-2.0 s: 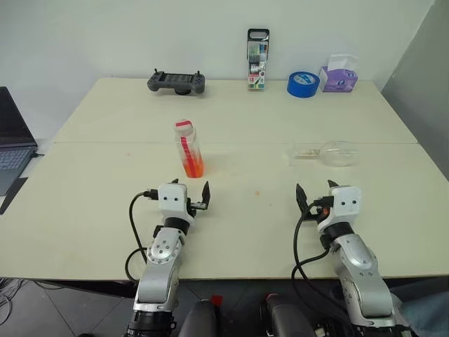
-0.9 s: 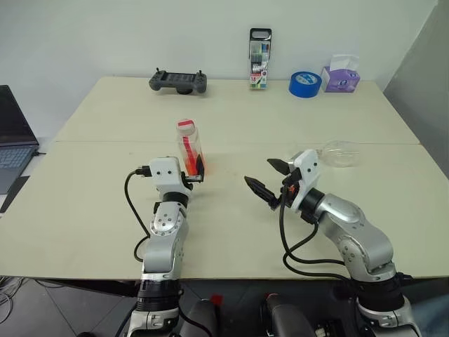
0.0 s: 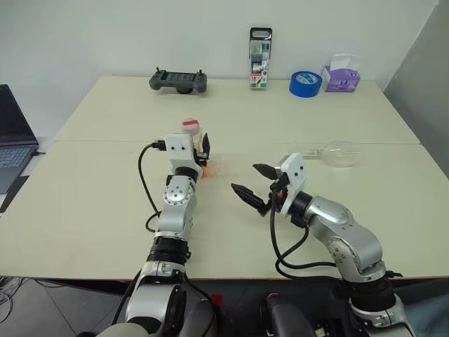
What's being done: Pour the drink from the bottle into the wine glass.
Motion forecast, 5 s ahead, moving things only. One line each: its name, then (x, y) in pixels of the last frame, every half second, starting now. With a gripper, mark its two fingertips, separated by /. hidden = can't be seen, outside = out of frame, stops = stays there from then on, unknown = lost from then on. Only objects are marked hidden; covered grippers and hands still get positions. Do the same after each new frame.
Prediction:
clear bottle of orange drink: (195, 148) (227, 151) (262, 171) (265, 173) (271, 176) (276, 181) (275, 187) (276, 181) (274, 180) (285, 182) (288, 184)
bottle cap with red stripe: (190, 125) (225, 126) (267, 147) (270, 149) (278, 152) (282, 157) (280, 163) (282, 157) (281, 157) (293, 159) (296, 161)
left gripper: (184, 133)/(206, 133) (217, 135)/(239, 138) (256, 155)/(275, 170) (260, 157)/(279, 172) (269, 160)/(289, 175) (276, 163)/(297, 179) (276, 166)/(294, 182) (279, 164)/(297, 178) (274, 164)/(293, 178) (285, 166)/(303, 181) (290, 166)/(308, 181)
right gripper: (231, 184)/(253, 165) (241, 148)/(269, 128) (253, 147)/(281, 133) (255, 151)/(277, 138) (263, 159)/(275, 143) (269, 163)/(278, 142) (265, 144)/(295, 124) (261, 152)/(295, 138) (265, 151)/(288, 145) (274, 161)/(288, 147) (283, 173)/(286, 151)

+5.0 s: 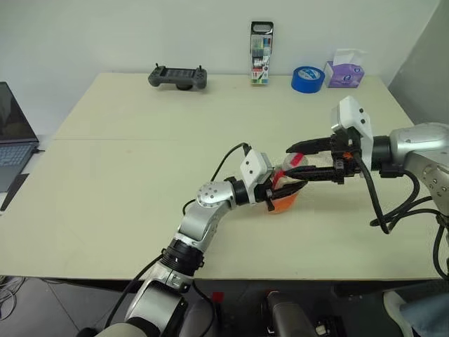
clear bottle of orange drink: (288, 184) (282, 178) (280, 177) (277, 176) (284, 176) (288, 176) (281, 173) (282, 175) (283, 177) (283, 179) (280, 180)
bottle cap with red stripe: (296, 161) (289, 155) (287, 153) (285, 151) (292, 152) (297, 153) (287, 149) (289, 151) (290, 153) (290, 154) (287, 157)
left gripper: (290, 166)/(308, 181) (281, 163)/(299, 178) (278, 161)/(297, 176) (275, 160)/(294, 175) (285, 160)/(303, 176) (291, 159)/(309, 175) (280, 156)/(298, 171) (283, 159)/(302, 173) (285, 160)/(304, 175) (288, 162)/(306, 178) (283, 164)/(302, 180)
right gripper: (283, 173)/(286, 151) (274, 166)/(286, 143) (270, 154)/(290, 140) (267, 144)/(289, 138) (273, 153)/(286, 141) (277, 159)/(282, 143) (265, 154)/(286, 124) (272, 144)/(303, 128) (273, 148)/(305, 134) (274, 152)/(307, 140) (274, 164)/(304, 154)

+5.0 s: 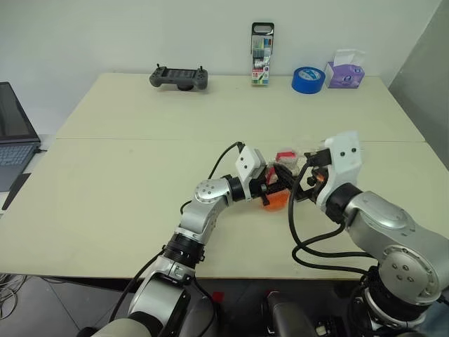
clear bottle of orange drink: (280, 180) (280, 179) (280, 179) (281, 179) (281, 178) (278, 175) (270, 169) (257, 160) (201, 138) (179, 138) (172, 141)
bottle cap with red stripe: (287, 157) (287, 156) (287, 156) (288, 155) (299, 152) (325, 142) (356, 167) (347, 209) hidden hidden hidden
left gripper: (283, 164)/(302, 180) (283, 162)/(301, 178) (283, 161)/(301, 177) (284, 161)/(302, 177) (284, 160)/(302, 175) (279, 155)/(298, 170) (270, 148)/(290, 161) (253, 139)/(274, 151) (191, 120)/(213, 124) (166, 127)/(190, 129) (160, 137)/(187, 140)
right gripper: (274, 164)/(304, 154) (267, 159)/(299, 148) (267, 148)/(300, 138) (272, 149)/(299, 140) (282, 149)/(304, 140) (305, 141)/(326, 132) (338, 162)/(362, 158) (319, 190)/(345, 188) (244, 160)/(269, 147) (219, 154)/(243, 139) (224, 157)/(247, 142)

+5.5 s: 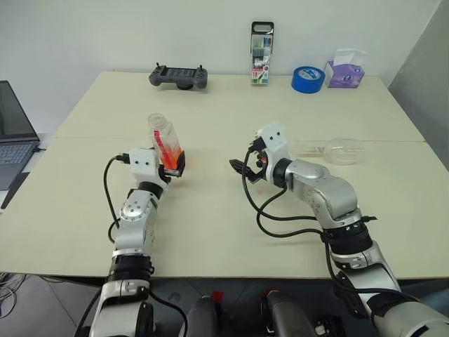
clear wine glass: (327, 153) (327, 153) (327, 153) (310, 149) (281, 144) (252, 138) (247, 150) (248, 155) stops
left gripper: (153, 147)/(184, 150) (208, 176)/(234, 191) (229, 174)/(252, 191) (220, 174)/(244, 190) (205, 178)/(230, 193) (190, 183)/(215, 196) (186, 185)/(212, 198) (187, 181)/(213, 193) (182, 177)/(209, 186) (168, 166)/(197, 168) (135, 143)/(167, 145)
right gripper: (229, 160)/(250, 145) (281, 150)/(290, 146) (304, 144)/(309, 156) (291, 142)/(296, 154) (264, 145)/(272, 151) (237, 149)/(248, 147) (238, 161)/(248, 160) (239, 165)/(249, 165) (245, 183)/(259, 168) (269, 186)/(285, 160) (279, 136)/(290, 98)

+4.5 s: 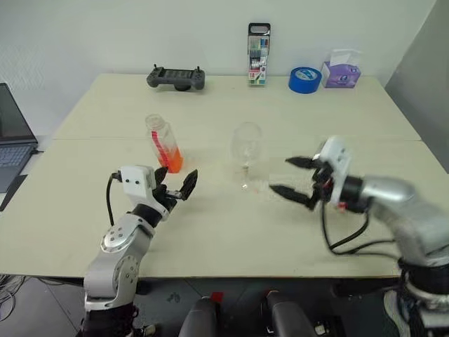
clear bottle of orange drink: (165, 144) (165, 144) (165, 144) (165, 144) (166, 127) (222, 111) (220, 104) (222, 97) (225, 97) stops
left gripper: (168, 166)/(197, 168) (135, 143)/(167, 145) (149, 134)/(181, 137) (154, 127)/(184, 128) (151, 106)/(174, 107) (217, 93)/(239, 103) (237, 81)/(243, 103) (244, 84)/(239, 107) (249, 88)/(240, 110) stops
right gripper: (269, 186)/(285, 160) (279, 136)/(290, 98) (267, 138)/(276, 97) (264, 143)/(274, 102) (265, 148)/(279, 108) (288, 166)/(316, 146) (279, 166)/(307, 145) (276, 168)/(304, 148) stops

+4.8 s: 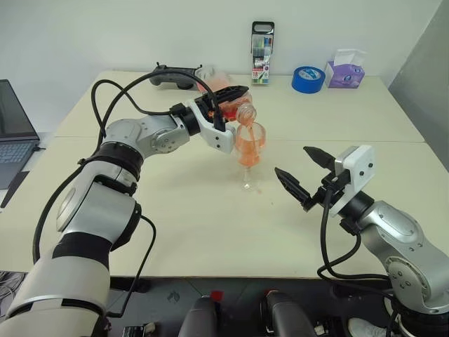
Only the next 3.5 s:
clear bottle of orange drink: (225, 95) (224, 93) (224, 92) (191, 112) (164, 136) stops
left gripper: (249, 88)/(240, 110) (249, 86)/(240, 108) (248, 84)/(240, 106) (195, 98)/(203, 109) (150, 117)/(173, 119) (149, 119)/(173, 121) (148, 131)/(180, 134) (138, 136)/(168, 140)
right gripper: (274, 167)/(303, 147) (275, 168)/(304, 148) (269, 176)/(295, 155) (242, 144)/(268, 119) (220, 117)/(246, 91) (215, 123)/(240, 98) (213, 126)/(236, 100) (229, 143)/(248, 112)

